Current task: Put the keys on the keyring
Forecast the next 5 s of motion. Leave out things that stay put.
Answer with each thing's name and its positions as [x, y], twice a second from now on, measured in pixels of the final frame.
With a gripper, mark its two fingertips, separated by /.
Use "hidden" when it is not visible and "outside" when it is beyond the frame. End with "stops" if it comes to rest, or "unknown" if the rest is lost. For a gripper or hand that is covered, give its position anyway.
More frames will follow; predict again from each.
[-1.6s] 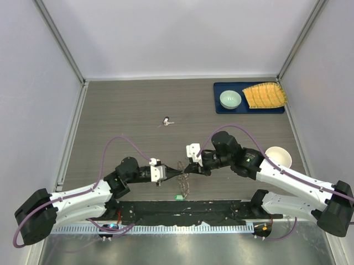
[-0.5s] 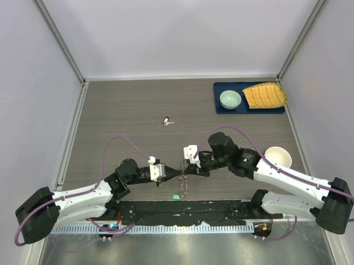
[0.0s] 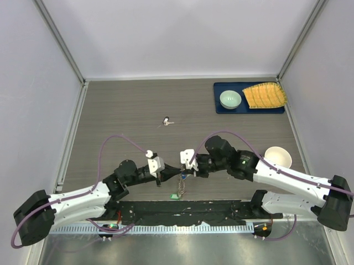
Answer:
large metal keyring with small loops: [181, 180] [179, 177] [178, 179] [181, 179] [185, 178] [186, 179] [185, 178] [185, 177] [180, 172] [180, 172] [187, 176]
key with blue tag: [185, 176] [187, 174] [186, 172] [187, 171] [190, 171] [191, 171] [191, 170] [191, 169] [189, 166] [188, 165] [191, 166]
key with green tag: [175, 197] [175, 195] [176, 194] [178, 194] [177, 193] [176, 192] [177, 192] [178, 192] [173, 187] [176, 187] [187, 193]
robot's left gripper: [181, 169]/[181, 169] [177, 166]/[177, 166] [168, 151]/[172, 156] [168, 147]/[175, 156] [178, 157]/[181, 169] [185, 163]/[185, 172] [186, 166]/[186, 172] [187, 168]/[187, 168] [181, 158]/[181, 158] [178, 152]/[178, 152] [172, 147]/[176, 153]
robot's right gripper: [184, 173]/[184, 173] [181, 170]/[181, 170] [183, 169]/[183, 169] [184, 167]/[184, 167] [187, 169]/[187, 169] [187, 170]/[187, 170] [188, 170]/[188, 170] [188, 169]/[188, 169] [186, 163]/[186, 163] [182, 156]/[182, 156] [186, 161]/[186, 161]

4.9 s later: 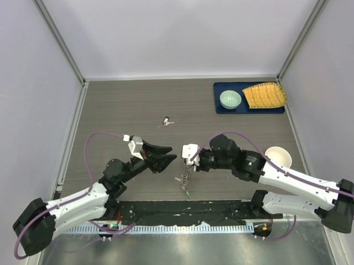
large metal keyring with small loops: [186, 176] [187, 178] [186, 180] [187, 180] [188, 181] [187, 176] [185, 169] [182, 165] [178, 162] [178, 168] [181, 172]
key with blue tag: [191, 166] [192, 169] [192, 172] [192, 173] [193, 173] [192, 169] [190, 164] hidden hidden [188, 162] [190, 166]
key with green tag: [188, 193] [187, 193] [181, 195] [184, 196] [189, 198] [189, 194] [188, 190] [183, 185] [177, 182] [175, 187] [171, 185]
robot's left gripper: [171, 148]/[176, 154] [180, 154]/[183, 163] [187, 161]/[186, 171] [189, 166]/[188, 174] [190, 169]/[189, 172] [186, 162]/[186, 163] [183, 156]/[183, 156] [178, 151]/[178, 151] [178, 149]/[178, 149] [168, 140]/[172, 145] [173, 146]/[178, 156]
robot's right gripper: [186, 160]/[186, 160] [188, 164]/[188, 164] [189, 170]/[189, 170] [189, 170]/[189, 170] [189, 169]/[189, 169] [191, 164]/[191, 164] [187, 160]/[187, 160] [183, 156]/[183, 156] [178, 156]/[178, 156] [181, 156]/[181, 156] [184, 160]/[184, 160]

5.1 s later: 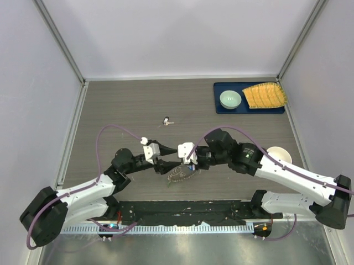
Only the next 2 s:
large metal keyring with small loops: [182, 173] [185, 165] [188, 158] [190, 153] [190, 153]
key with blue tag: [191, 167] [191, 157] [193, 146] [195, 143] [195, 143]
key with green tag: [169, 184] [169, 177] [170, 168] [171, 161] [171, 161]
robot's left gripper: [177, 151]/[181, 162] [180, 154]/[183, 166] [151, 139]/[165, 146] [134, 136]/[153, 134] [111, 130]/[132, 127]
robot's right gripper: [185, 162]/[185, 162] [186, 155]/[186, 155] [193, 139]/[193, 139] [203, 125]/[214, 122] [243, 110]/[263, 116]

